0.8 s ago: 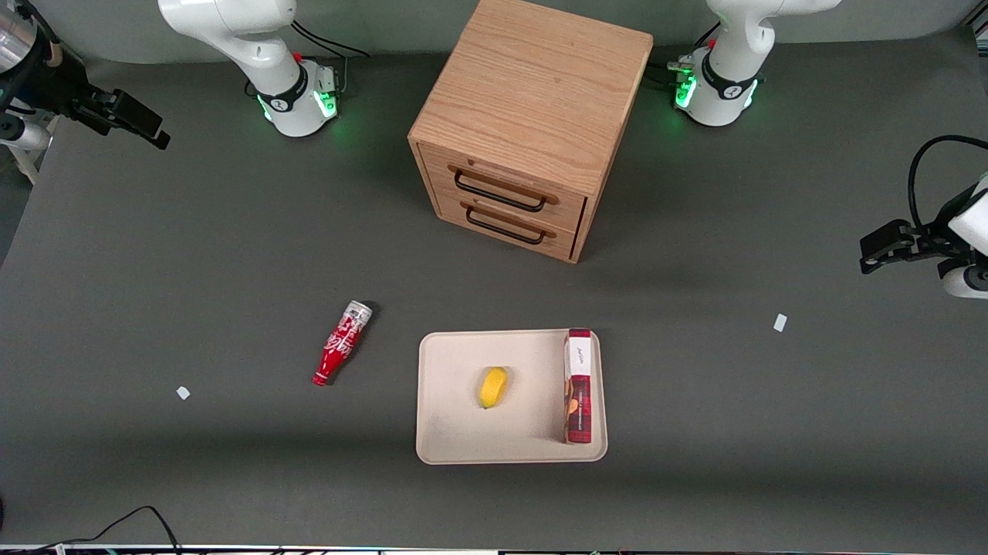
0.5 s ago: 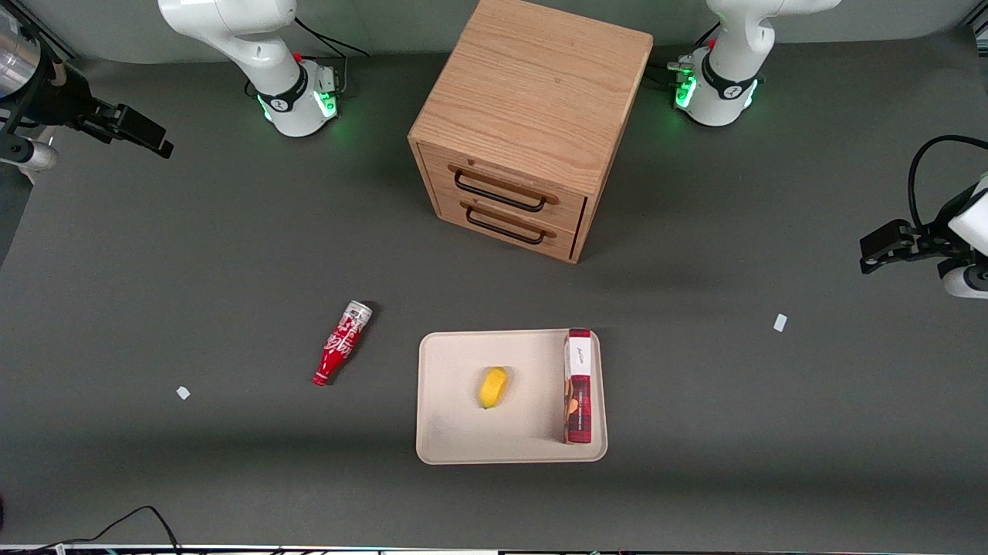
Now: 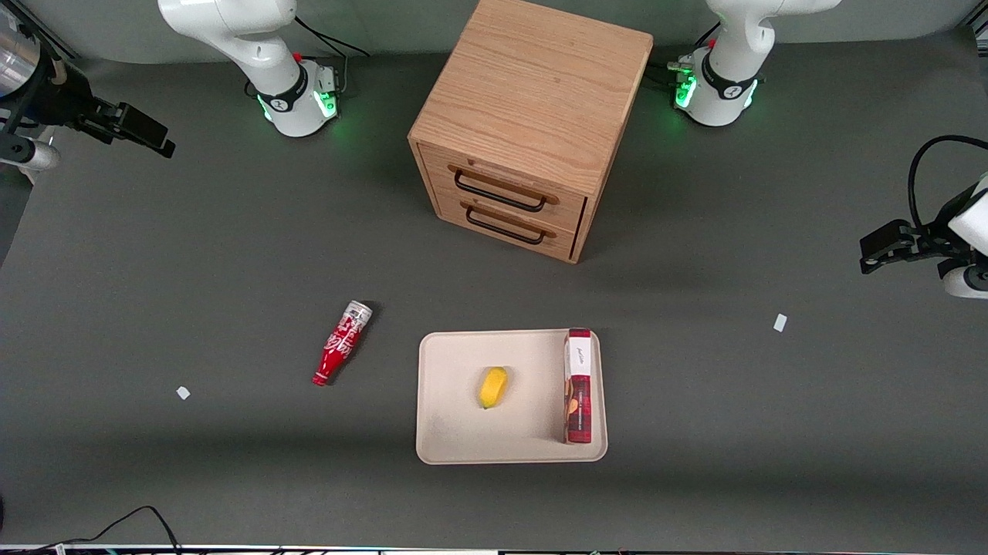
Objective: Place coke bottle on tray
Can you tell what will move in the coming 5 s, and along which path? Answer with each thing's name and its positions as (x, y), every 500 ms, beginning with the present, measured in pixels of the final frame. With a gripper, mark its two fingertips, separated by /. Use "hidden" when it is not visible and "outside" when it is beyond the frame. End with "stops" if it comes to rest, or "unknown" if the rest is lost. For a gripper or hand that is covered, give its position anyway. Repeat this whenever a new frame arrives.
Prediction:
red coke bottle: (344, 339) (344, 339) (344, 339) (344, 339) (346, 340) (339, 342) (378, 366) (420, 390) (439, 395) (449, 399) (458, 402)
gripper: (115, 139)/(170, 151) (193, 220)/(244, 236) (289, 302)/(328, 326) (323, 326)/(355, 348) (339, 333)/(360, 347) (336, 336)/(356, 347) (327, 340)/(354, 347) (415, 387)/(438, 393) (433, 390)/(453, 398) (424, 388)/(459, 401) (360, 359)/(406, 371)

